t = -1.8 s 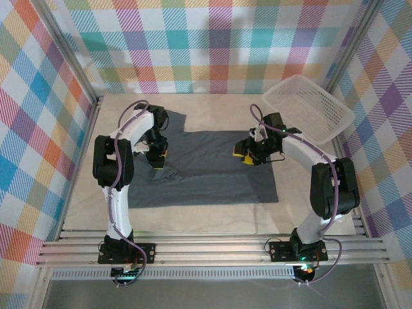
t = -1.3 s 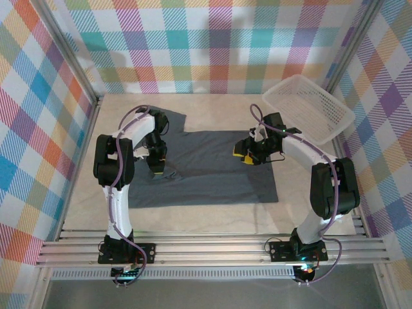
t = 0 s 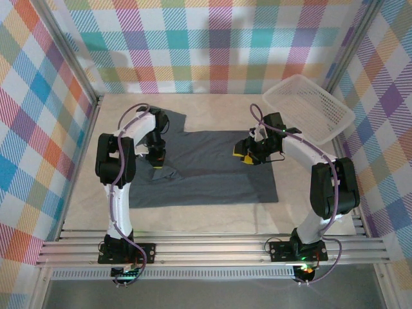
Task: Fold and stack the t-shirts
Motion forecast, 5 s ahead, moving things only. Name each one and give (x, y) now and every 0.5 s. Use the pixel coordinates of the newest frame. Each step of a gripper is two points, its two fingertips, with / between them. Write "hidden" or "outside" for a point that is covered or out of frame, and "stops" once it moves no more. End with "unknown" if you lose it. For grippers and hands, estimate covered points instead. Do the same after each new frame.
dark gray t-shirt: (191, 165) (191, 165) (191, 165) (191, 165) (191, 165) (191, 165) (190, 166) (183, 175) stops
robot's left gripper: (160, 168)/(160, 167) (169, 160)/(169, 160) (175, 155)/(176, 155) (178, 156)/(179, 156) (180, 155)/(180, 155) (145, 156)/(151, 153) (144, 179)/(147, 177) (136, 188)/(139, 185) (132, 135)/(138, 129) (134, 119)/(139, 113) (139, 115)/(144, 110)
robot's right gripper: (234, 154)/(241, 159) (234, 155)/(241, 160) (234, 155)/(241, 160) (234, 155)/(241, 160) (234, 155)/(241, 160) (241, 166)/(249, 172) (246, 178)/(253, 182) (240, 191)/(248, 194) (239, 153)/(248, 157) (238, 125)/(246, 130) (239, 132)/(247, 137)

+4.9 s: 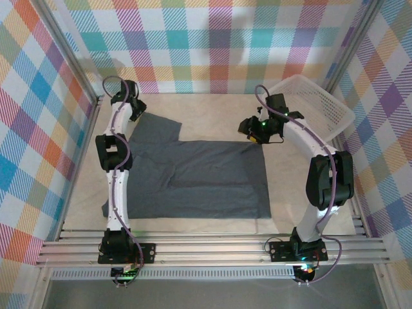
dark gray t-shirt: (183, 176) (183, 176) (183, 176) (183, 176) (183, 176) (183, 176) (187, 181) (188, 186) (188, 189) stops
robot's left gripper: (136, 115)/(142, 110) (142, 116)/(146, 113) (145, 118)/(146, 117) (147, 117)/(147, 117) (148, 118)/(148, 118) (143, 115)/(144, 115) (126, 138)/(126, 137) (112, 165)/(112, 164) (104, 178)/(104, 178) (102, 188)/(103, 188) (108, 193)/(108, 193)
robot's right gripper: (240, 131)/(247, 137) (239, 130)/(246, 136) (250, 136)/(258, 140) (256, 135)/(263, 138) (257, 139)/(260, 140) (260, 142)/(260, 142) (264, 141)/(264, 141) (265, 158)/(265, 158) (266, 168)/(266, 168) (268, 173)/(268, 173) (269, 181)/(269, 181)

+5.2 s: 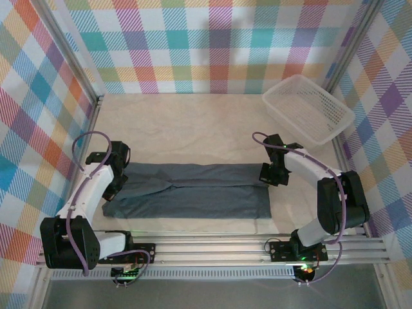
dark gray t-shirt: (188, 191) (188, 191) (188, 191) (188, 191) (188, 191) (188, 191) (189, 187) (192, 171) (194, 167) stops
robot's left gripper: (108, 193)/(109, 193) (109, 195)/(109, 194) (109, 197)/(109, 197) (106, 197)/(107, 197) (108, 203)/(108, 202) (107, 197)/(115, 191) (131, 174)/(133, 172) (134, 156)/(138, 152) (149, 149)/(155, 145) (158, 155)/(164, 152) (157, 160)/(165, 157)
robot's right gripper: (269, 183)/(269, 183) (263, 170)/(270, 172) (253, 179)/(255, 180) (254, 188)/(257, 188) (256, 186)/(259, 187) (252, 175)/(257, 177) (247, 170)/(251, 172) (250, 145)/(255, 148) (237, 139)/(246, 141) (233, 140)/(242, 144) (232, 141)/(241, 145)

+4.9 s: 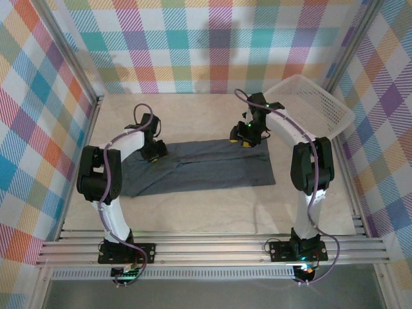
robot's left gripper: (157, 158)/(165, 155) (160, 164)/(165, 162) (166, 175)/(167, 175) (173, 181)/(173, 181) (180, 183)/(180, 183) (163, 184)/(166, 180) (160, 184)/(162, 181) (175, 185)/(176, 184) (147, 187)/(149, 185) (135, 206)/(138, 203) (137, 206)/(138, 205)
robot's right gripper: (232, 141)/(241, 144) (233, 140)/(242, 144) (232, 142)/(241, 145) (233, 145)/(242, 148) (233, 147)/(242, 151) (233, 148)/(241, 151) (223, 152)/(231, 155) (216, 146)/(223, 150) stops

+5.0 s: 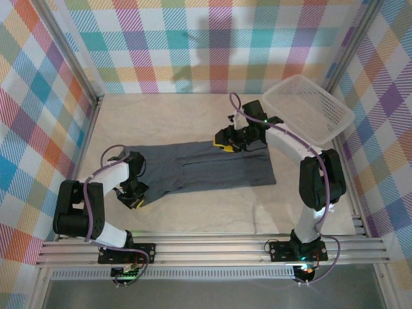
dark gray t-shirt: (192, 168) (194, 167) (194, 167) (194, 167) (198, 165) (207, 161) (208, 161) (208, 160) (207, 160) (206, 160) (204, 155)
robot's left gripper: (137, 206)/(138, 205) (126, 181)/(126, 181) (121, 185)/(122, 185) (121, 176)/(128, 171) (153, 179)/(154, 176) (175, 124)/(177, 121) (189, 116)/(193, 110) (173, 172)/(183, 164) (186, 220)/(196, 215) (194, 216)/(194, 216) (188, 216)/(189, 216)
robot's right gripper: (214, 144)/(220, 147) (214, 144)/(221, 148) (215, 145)/(221, 148) (237, 144)/(244, 148) (250, 146)/(257, 148) (239, 193)/(247, 194) (217, 198)/(226, 199) (237, 192)/(249, 195) (238, 207)/(249, 210) (238, 209)/(241, 210) (238, 205)/(238, 205)

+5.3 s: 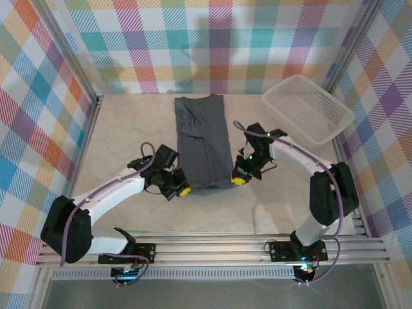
dark gray t-shirt: (203, 145) (203, 138) (203, 136) (203, 136) (203, 137) (204, 139) (209, 153) stops
robot's left gripper: (187, 190)/(188, 190) (183, 147)/(184, 147) (172, 155)/(180, 146) (179, 184)/(185, 174) (183, 180)/(183, 180) (180, 181)/(180, 180) (173, 197)/(179, 189) (178, 200)/(184, 195) (187, 188)/(187, 188) (180, 195)/(180, 195) (178, 190)/(178, 190)
robot's right gripper: (234, 182)/(234, 182) (227, 142)/(227, 142) (224, 134)/(238, 143) (229, 164)/(239, 172) (229, 167)/(231, 169) (231, 170)/(231, 170) (233, 189)/(233, 189) (235, 192)/(235, 192) (235, 193)/(235, 193) (236, 190)/(236, 190) (237, 188)/(237, 188)

